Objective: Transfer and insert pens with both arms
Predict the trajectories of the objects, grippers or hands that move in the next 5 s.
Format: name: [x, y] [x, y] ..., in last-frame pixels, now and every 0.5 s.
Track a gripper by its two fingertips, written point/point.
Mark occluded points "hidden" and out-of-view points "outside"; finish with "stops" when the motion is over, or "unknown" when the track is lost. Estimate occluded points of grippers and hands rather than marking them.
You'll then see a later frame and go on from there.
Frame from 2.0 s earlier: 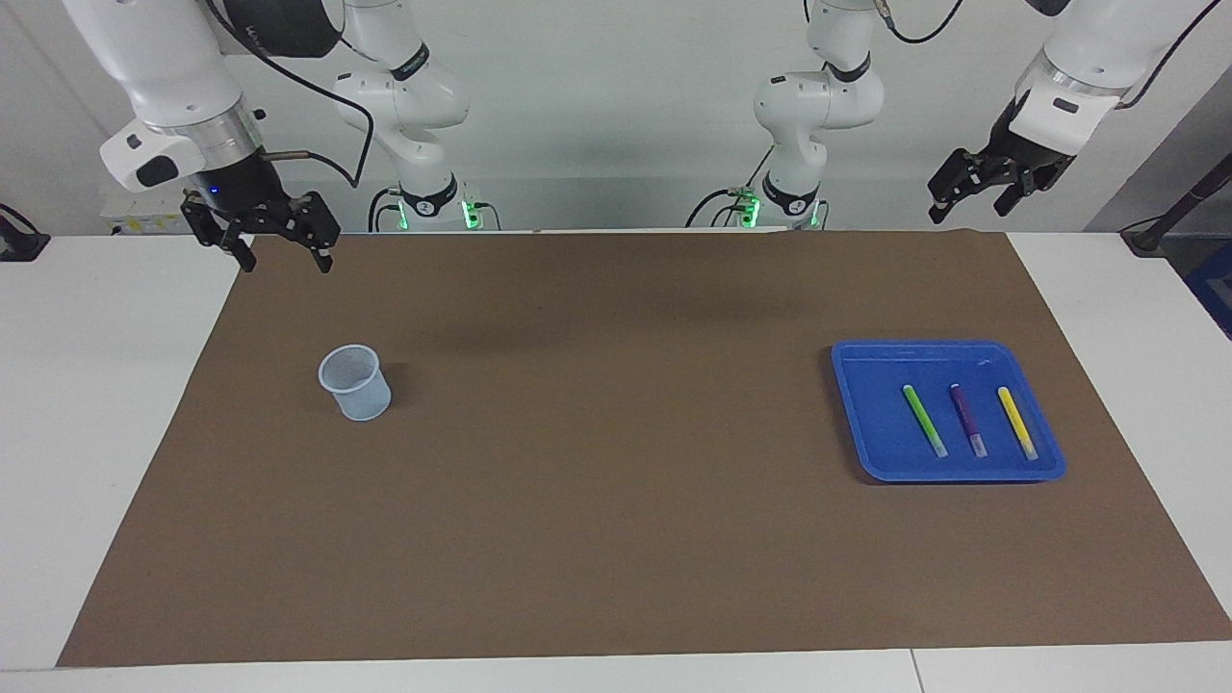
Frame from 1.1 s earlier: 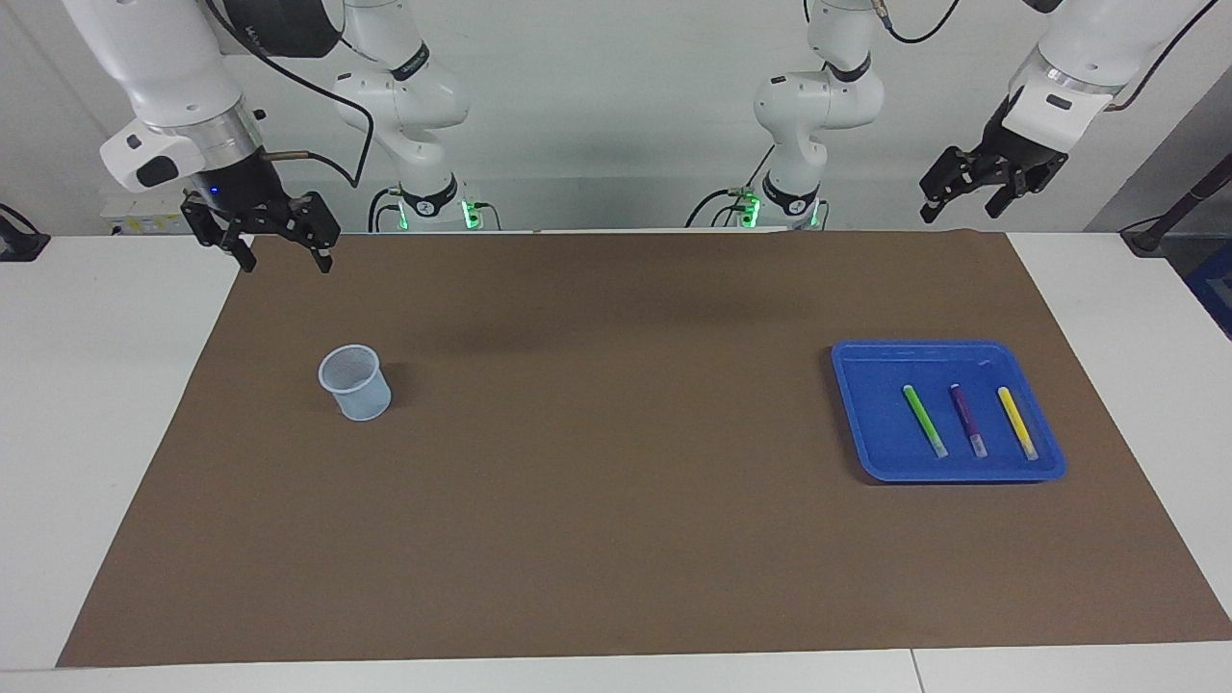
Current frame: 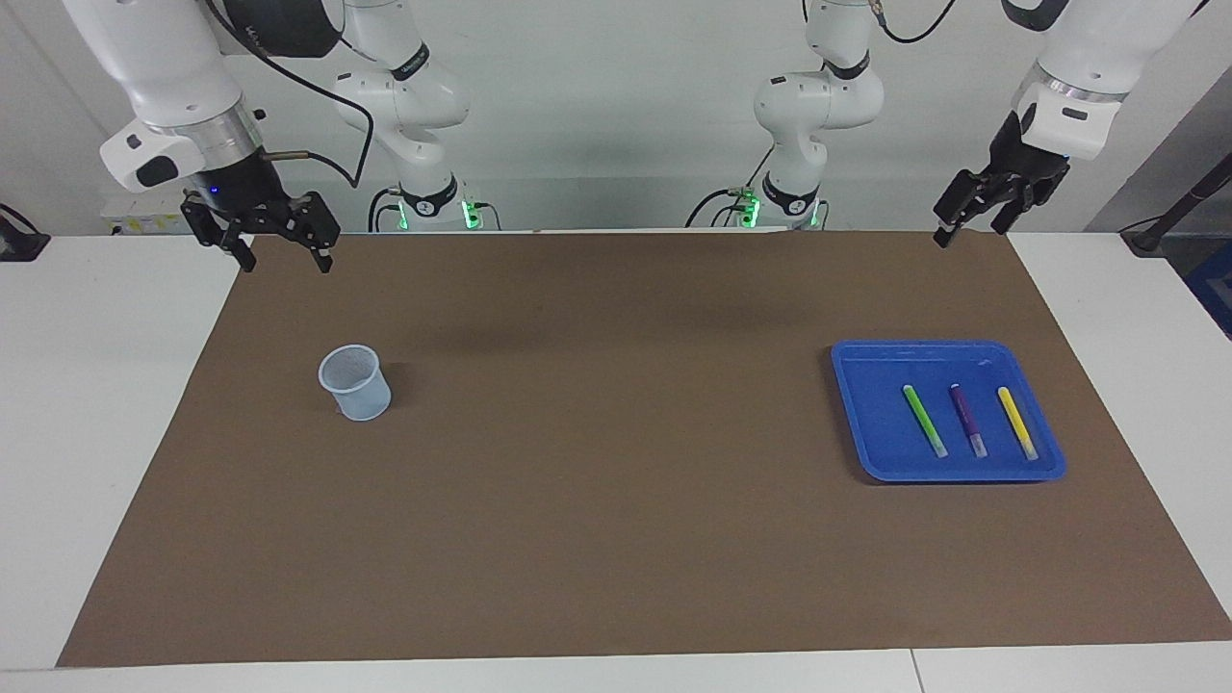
green pen: [924, 420] [924, 420] [924, 420] [924, 420] [924, 420] [924, 420] [923, 420] [921, 421] [920, 417] [925, 404] [905, 380]
robot's left gripper: [945, 242]/[998, 229] [938, 288]/[989, 274] [936, 371]/[989, 360] [913, 412]/[962, 403] [906, 417]/[953, 408] [905, 431]/[952, 422] [901, 433]/[944, 425] [909, 432]/[933, 428] [915, 427]/[923, 425] [922, 416]/[929, 414] [910, 386]/[916, 381]
robot's right gripper: [253, 267]/[324, 267] [252, 265]/[323, 266] [255, 265]/[326, 265] [286, 271]/[354, 266] [312, 271]/[376, 263] [359, 276]/[420, 262] [399, 284]/[456, 267] [453, 282]/[504, 260] [505, 285]/[549, 260] [535, 297]/[575, 273] [571, 304]/[609, 281]

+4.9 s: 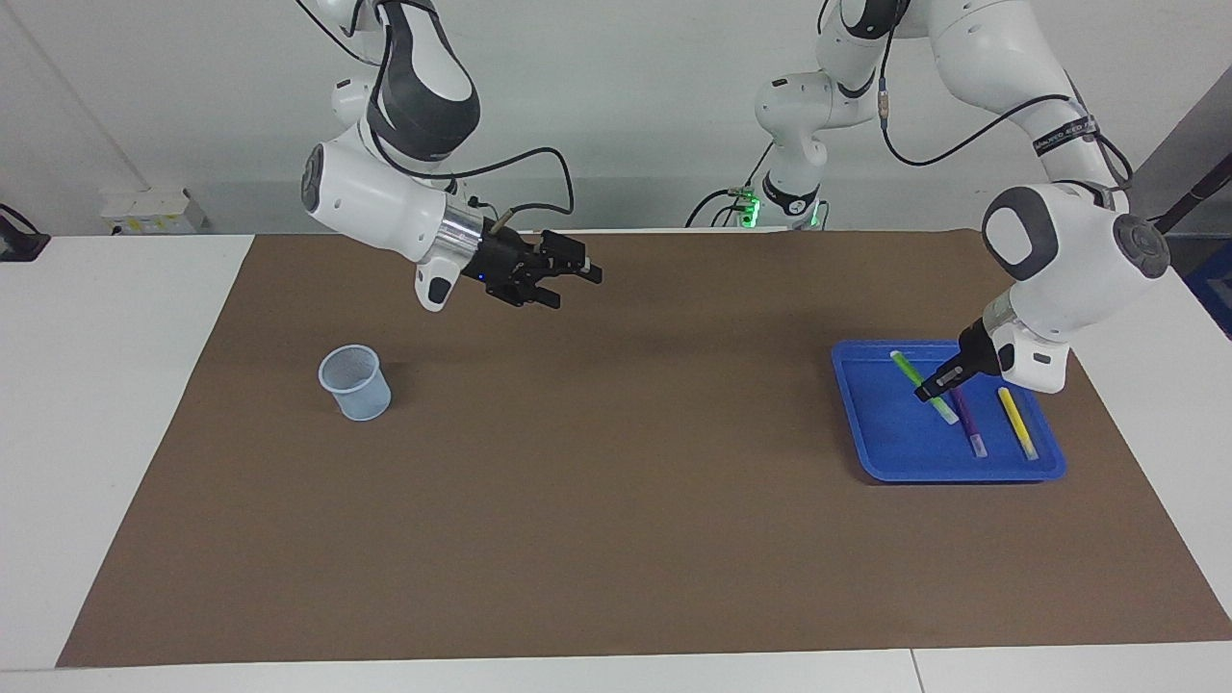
green pen: [924, 387] [858, 364] [783, 348] [729, 336] [690, 326] [674, 319] stops
robot's left gripper: [922, 396]/[928, 392] [855, 375]/[860, 369] [786, 358]/[789, 351] [727, 347]/[728, 338] [693, 336]/[694, 327] [677, 330]/[678, 321] [671, 330]/[671, 321] [674, 334]/[674, 325] [673, 334]/[673, 325] [673, 334]/[673, 325] [666, 340]/[667, 308]
robot's right gripper: [561, 302]/[599, 278] [588, 309]/[626, 287] [605, 304]/[645, 280] [627, 301]/[667, 275] [639, 310]/[678, 287] [639, 316]/[674, 296] [643, 320]/[669, 305] [657, 317]/[667, 312] stops

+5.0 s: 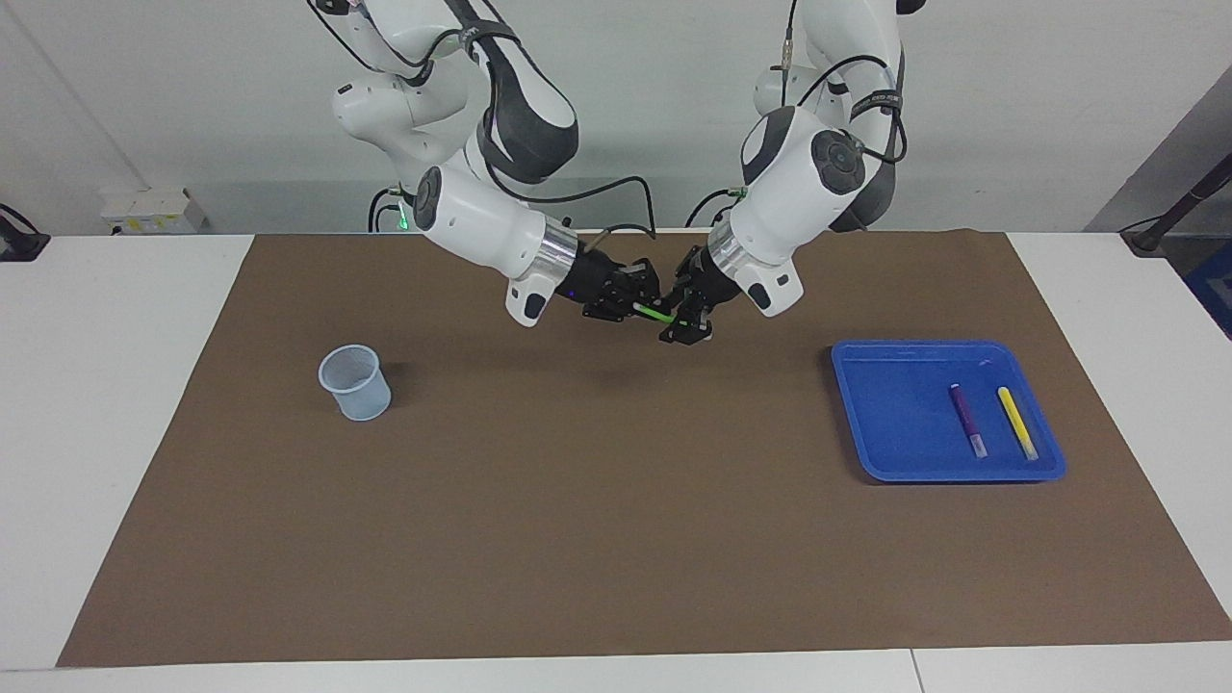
green pen: [672, 321] [672, 322] [648, 335] [562, 339] [482, 330] [416, 322] [367, 328] [353, 333] [344, 335] [343, 343] [345, 358]
robot's left gripper: [666, 340]/[667, 308] [708, 354]/[704, 304] [776, 363]/[760, 313] [843, 380]/[814, 330] [899, 383]/[868, 336] [930, 381]/[919, 338] [959, 378]/[983, 348] [955, 393]/[996, 375] [948, 401]/[997, 389] [946, 420]/[995, 414] [952, 426]/[1000, 419]
robot's right gripper: [659, 315]/[668, 310] [659, 315]/[668, 310] [633, 330]/[644, 324] [545, 342]/[556, 338] [467, 321]/[480, 317] [398, 309]/[413, 307] [347, 320]/[362, 318] [341, 324]/[356, 322] [329, 323]/[343, 322] [330, 330]/[344, 329] [331, 347]/[344, 346]

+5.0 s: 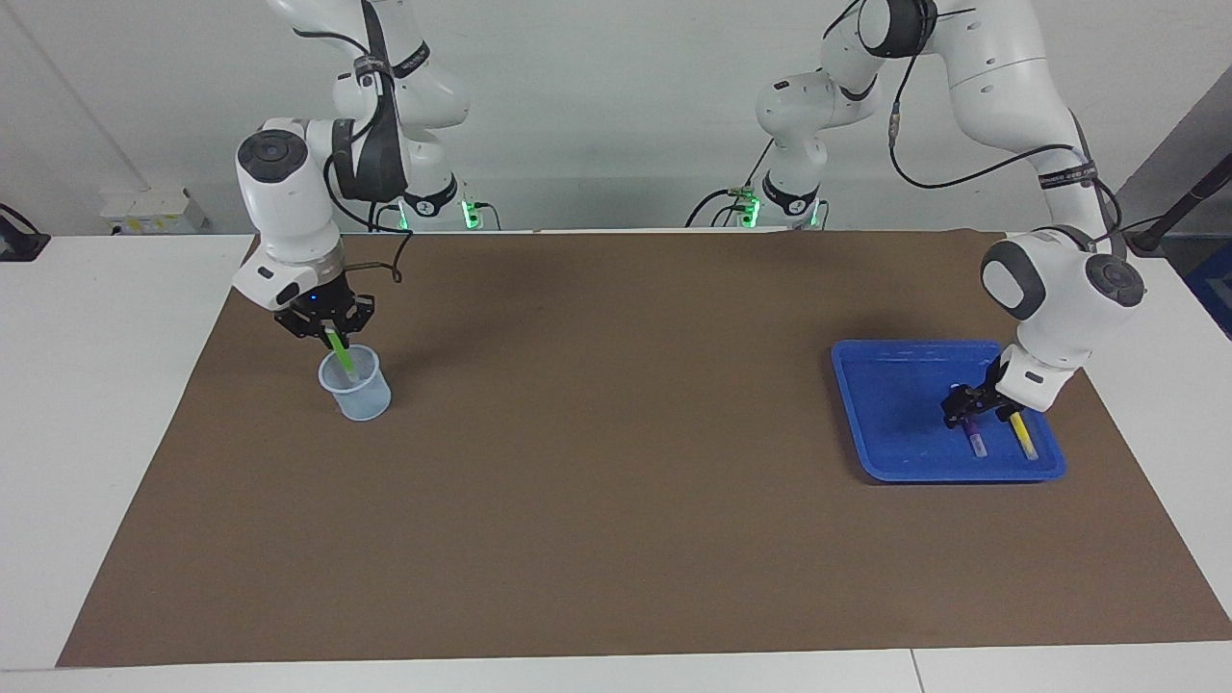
green pen: [345, 358] [346, 370] [347, 377] [354, 382] stops
purple pen: [968, 420] [968, 420] [968, 420] [960, 421] [953, 415] [957, 393] [931, 382] [898, 380] [870, 376] [767, 326] [722, 275]
robot's left gripper: [952, 426]/[1000, 419] [948, 434]/[993, 427] [947, 433]/[983, 428] [955, 434]/[967, 432] [953, 426]/[962, 425] [961, 409]/[968, 406] [935, 396]/[939, 390] [908, 391]/[909, 383] [882, 388]/[879, 379] [774, 341]/[772, 332] [737, 283]/[734, 274]
robot's right gripper: [331, 347]/[344, 346] [334, 359]/[348, 357] [319, 358]/[359, 354] [299, 342]/[361, 337] [301, 328]/[362, 323] [311, 310]/[373, 303] [360, 298]/[415, 283] [416, 289]/[463, 270] [493, 277]/[539, 254] [555, 272]/[600, 248] [582, 265]/[626, 239]

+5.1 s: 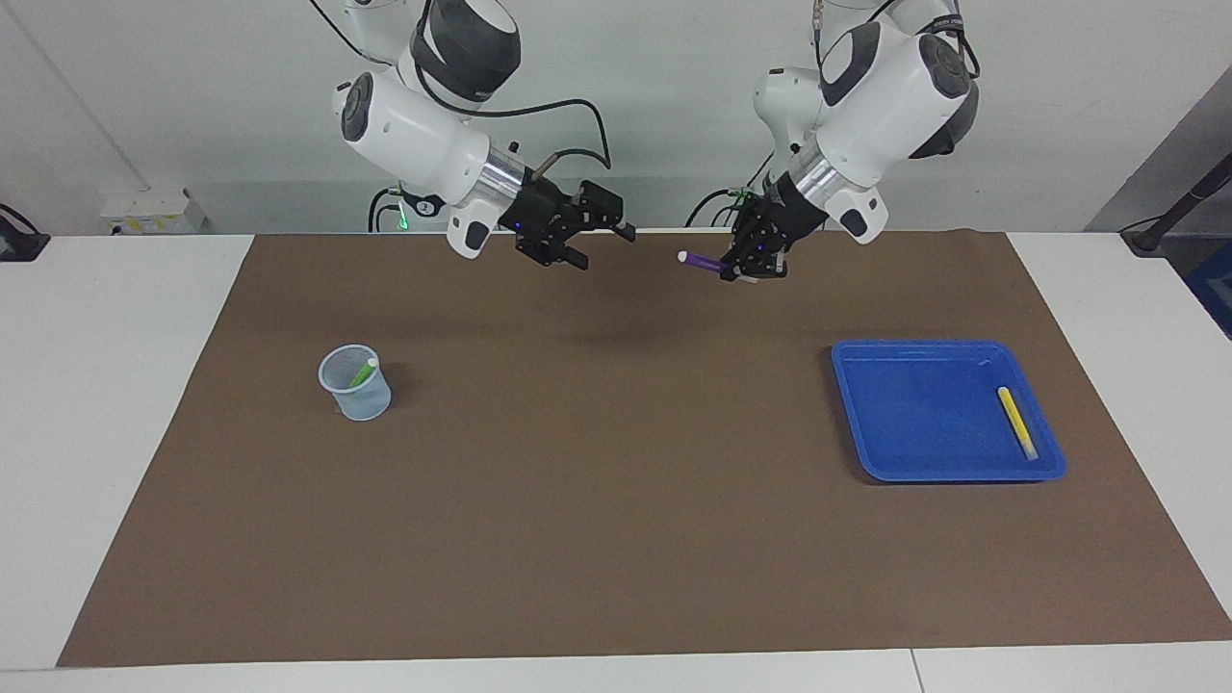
purple pen: [718, 268] [684, 259] [656, 254] [654, 252] [653, 252] [649, 255] [629, 269] [564, 304] [475, 329] [403, 337] [351, 341]
robot's left gripper: [727, 278]/[724, 269] [692, 268]/[691, 259] [666, 266]/[664, 257] [662, 263]/[660, 255] [660, 262]/[659, 253] [656, 264]/[653, 246] [710, 291]/[697, 243] [780, 303]/[773, 259] [850, 311]/[846, 270] [910, 311]/[911, 275] [914, 311]/[916, 274]
robot's right gripper: [589, 263]/[632, 236] [612, 256]/[653, 230] [621, 253]/[658, 228] [633, 250]/[650, 240] [636, 249]/[645, 243] [637, 248]/[646, 242] [617, 262]/[627, 256] [552, 299]/[563, 295] [461, 325]/[474, 323] [387, 333]/[400, 332] [340, 338]/[354, 336]

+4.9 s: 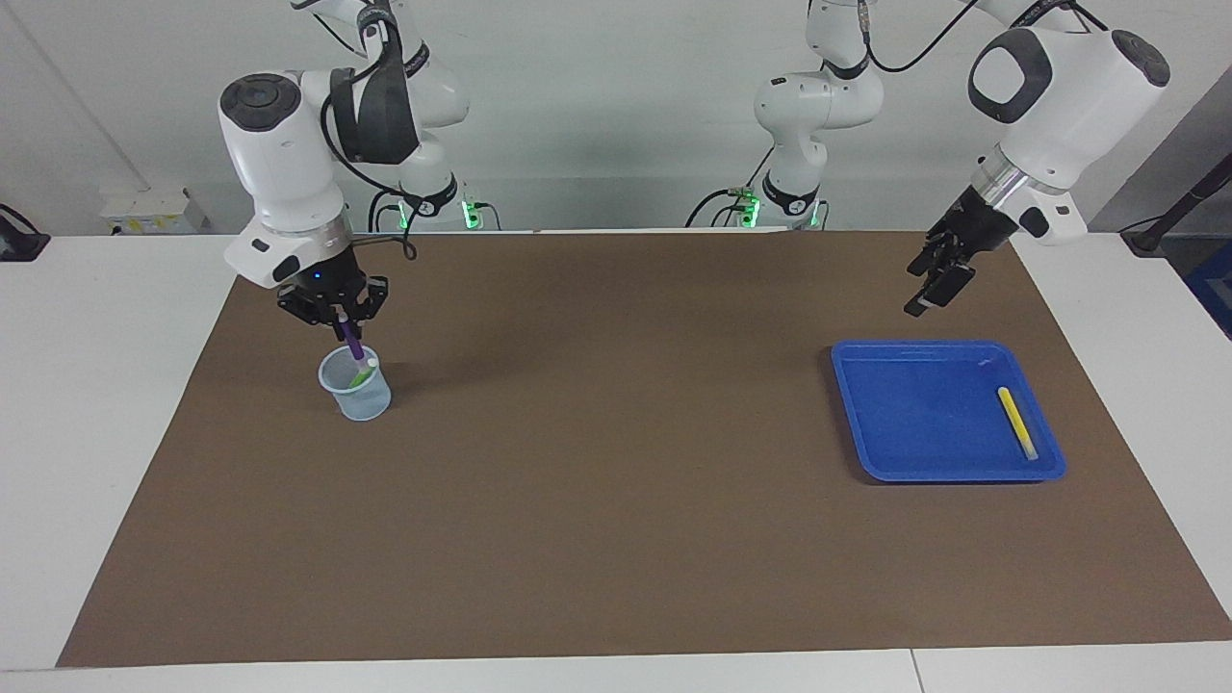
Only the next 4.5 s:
purple pen: [352, 341] [345, 343] [348, 353] [347, 365] [354, 380] [363, 383] stops
robot's left gripper: [914, 311]/[915, 274] [918, 307]/[935, 277] [944, 319]/[979, 297] [963, 345]/[1010, 334] [960, 385]/[1013, 379] [974, 404]/[1026, 401] [974, 412]/[1025, 409] stops
robot's right gripper: [343, 336]/[357, 335] [337, 339]/[349, 338] [341, 348]/[354, 346] [339, 362]/[351, 360] [330, 366]/[357, 363] [306, 358]/[366, 351] [300, 341]/[362, 335] [308, 319]/[370, 311] [331, 308]/[391, 297] [369, 295]/[425, 277]

